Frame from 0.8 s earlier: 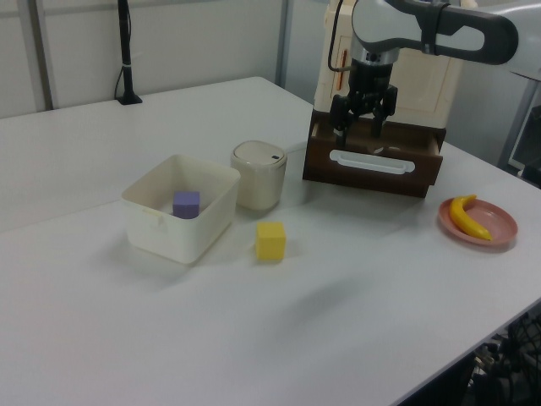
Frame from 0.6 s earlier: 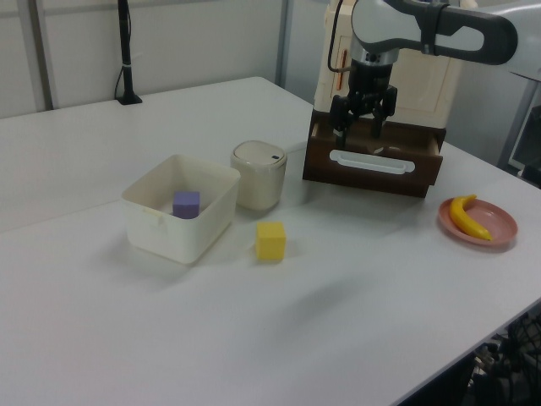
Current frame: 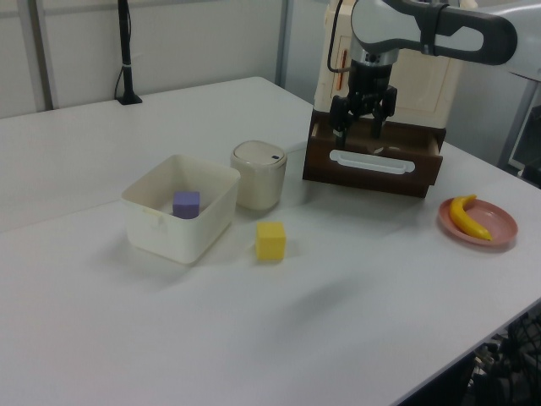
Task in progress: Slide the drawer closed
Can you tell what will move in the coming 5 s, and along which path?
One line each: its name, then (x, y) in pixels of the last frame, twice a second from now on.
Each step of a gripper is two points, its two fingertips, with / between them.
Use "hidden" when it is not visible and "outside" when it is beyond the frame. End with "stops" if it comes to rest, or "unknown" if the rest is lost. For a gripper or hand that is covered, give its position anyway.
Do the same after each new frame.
brown drawer with white handle: (374, 153) (374, 153) (374, 153) (374, 153) (374, 153) (374, 153) (374, 153) (374, 153) (376, 148) (377, 142) (378, 137)
gripper: (373, 137)/(341, 146) (368, 142)/(343, 149) (358, 148)/(351, 151) (355, 150)/(355, 150) (355, 150)/(355, 150) (358, 161)/(358, 161) (372, 171)/(372, 171) (370, 181)/(370, 181) (378, 172)/(378, 172) (382, 164)/(382, 164) (380, 159)/(379, 158)

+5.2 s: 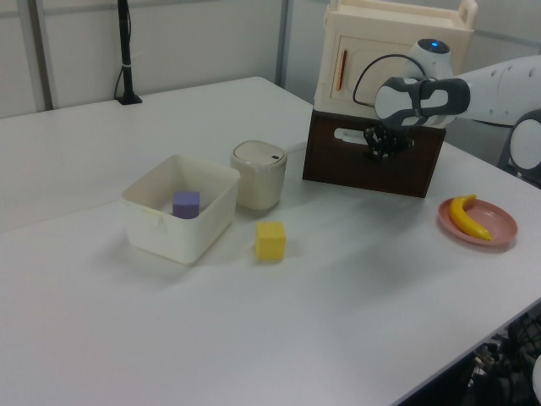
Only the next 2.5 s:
gripper: (378, 160)/(377, 160) (375, 158)/(375, 158) (347, 151)/(347, 151) (337, 144)/(336, 145) (333, 147)/(330, 148) (346, 138)/(324, 145)

